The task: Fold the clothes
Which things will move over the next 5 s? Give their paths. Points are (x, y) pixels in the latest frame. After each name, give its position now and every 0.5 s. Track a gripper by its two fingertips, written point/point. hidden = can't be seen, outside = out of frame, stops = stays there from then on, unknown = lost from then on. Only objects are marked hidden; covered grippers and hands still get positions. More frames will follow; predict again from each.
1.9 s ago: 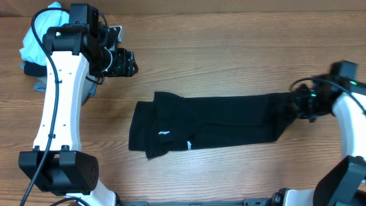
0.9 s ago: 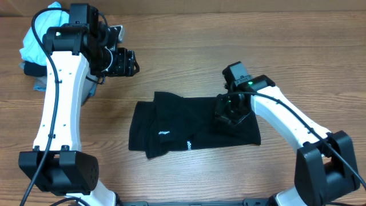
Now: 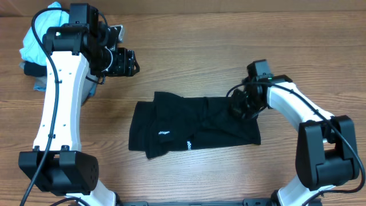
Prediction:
robot's left gripper: (118, 71)/(137, 69) (118, 71)/(137, 69) (133, 74)/(152, 74) (135, 75)/(155, 76) (141, 75)/(160, 77) (139, 76)/(161, 78) (123, 99)/(151, 100) (131, 129)/(154, 126) (150, 123)/(165, 119) (159, 127)/(161, 127) (144, 129)/(144, 129)
robot's right gripper: (227, 114)/(228, 114) (223, 116)/(226, 117) (215, 133)/(216, 133) (206, 126)/(209, 127) (208, 107)/(209, 108) (206, 104)/(210, 106) (241, 91)/(249, 96) (242, 93)/(250, 97) stops

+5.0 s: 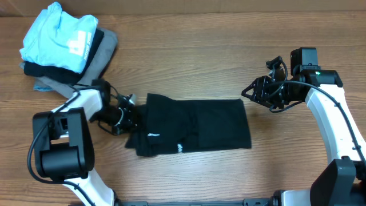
black shirt with white logos: (189, 125) (175, 120) (162, 116) (152, 114) (161, 119) (165, 119) (166, 119) (167, 120) (168, 121) stops
robot's left gripper: (144, 129)/(144, 129) (143, 126)/(155, 123) (143, 134)/(143, 134) (123, 93)/(124, 93) (160, 107)/(171, 109) (149, 106)/(167, 109) (127, 122)/(140, 123) (127, 126)/(140, 126) (129, 128)/(139, 128) (126, 106)/(150, 107) (147, 98)/(160, 100)
robot's right gripper: (242, 94)/(250, 98) (242, 94)/(250, 98) (243, 96)/(250, 99) (243, 96)/(250, 99) (243, 96)/(250, 99) (240, 96)/(249, 100) (187, 126)/(197, 123) (174, 140)/(178, 140) (189, 151)/(193, 151) (200, 122)/(208, 123) (193, 113)/(202, 117)

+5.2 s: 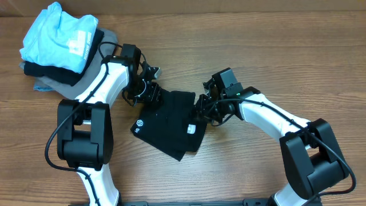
black shirt with white logos: (170, 122) (178, 124) (184, 124) (184, 124) (190, 121) (200, 117) (204, 115) (209, 112) (218, 108) stops
robot's left gripper: (152, 101)/(162, 102) (148, 105)/(168, 107) (150, 109)/(167, 110) (147, 111)/(166, 114) (145, 103)/(167, 105) (146, 97)/(167, 100) (167, 101)/(176, 107) (170, 105)/(177, 109) (169, 106)/(180, 113) (184, 111)/(192, 116) (184, 100)/(200, 107)
robot's right gripper: (190, 115)/(191, 116) (214, 119)/(216, 119) (211, 111)/(223, 113) (187, 127)/(191, 128) (204, 142)/(205, 142) (240, 96)/(244, 98) (227, 118)/(233, 122) (216, 137)/(216, 137) (241, 112)/(246, 116) (235, 115)/(240, 118) (223, 114)/(231, 118)

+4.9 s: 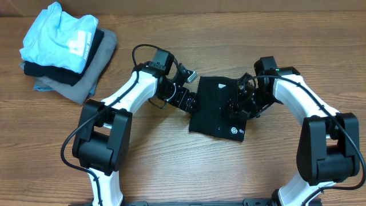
black shirt with white logos: (218, 108) (218, 108) (219, 108) (219, 108) (219, 108) (219, 108) (219, 108) (221, 110) (216, 111) (157, 61) (80, 21)
robot's left gripper: (183, 100)/(199, 107) (196, 104)/(201, 106) (203, 94)/(209, 96) (205, 103)/(217, 109) (201, 97)/(211, 99) (179, 99)/(194, 98) (199, 103)/(217, 105) (215, 112)/(226, 112) (210, 115)/(212, 115) (157, 49)/(160, 48) (57, 23)/(59, 20)
robot's right gripper: (222, 112)/(230, 115) (225, 119)/(233, 123) (227, 122)/(236, 127) (227, 122)/(236, 127) (227, 122)/(236, 127) (227, 122)/(236, 127) (227, 122)/(236, 127) (227, 122)/(236, 127) (233, 131)/(238, 134) (238, 107)/(247, 111) (238, 107)/(247, 111)

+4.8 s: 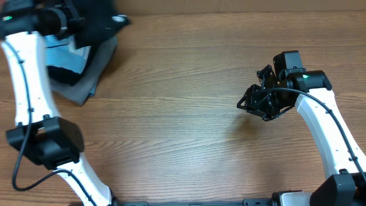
black shirt with white logos: (91, 20) (57, 22) (59, 32) (56, 36) stops
robot's left gripper: (81, 20)/(83, 18) (51, 22)/(52, 19) (57, 53)/(66, 36) (21, 30)/(28, 23) (50, 63)/(60, 56) (34, 46)/(70, 37) (88, 76)/(127, 81) (94, 76)/(133, 82) stops
robot's right gripper: (238, 107)/(247, 110) (239, 110)/(247, 114) (239, 110)/(247, 114) (238, 108)/(246, 112) (238, 110)/(245, 114) (244, 86)/(256, 90) (250, 91)/(277, 92) (249, 96)/(276, 98) (251, 90)/(281, 86) (258, 103)/(291, 94) (252, 121)/(282, 113)

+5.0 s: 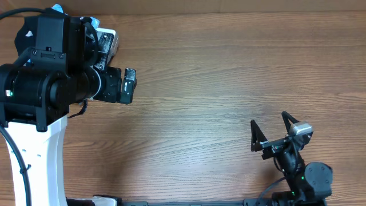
robot's left gripper: (95, 76)/(133, 82) (95, 76)/(133, 82) (95, 76)/(133, 82) (92, 77)/(131, 83) (73, 77)/(116, 83) (82, 115)/(120, 118) (94, 117)/(127, 119) (97, 120)/(129, 122) stops
robot's right gripper: (252, 121)/(282, 113) (247, 124)/(275, 116) stops

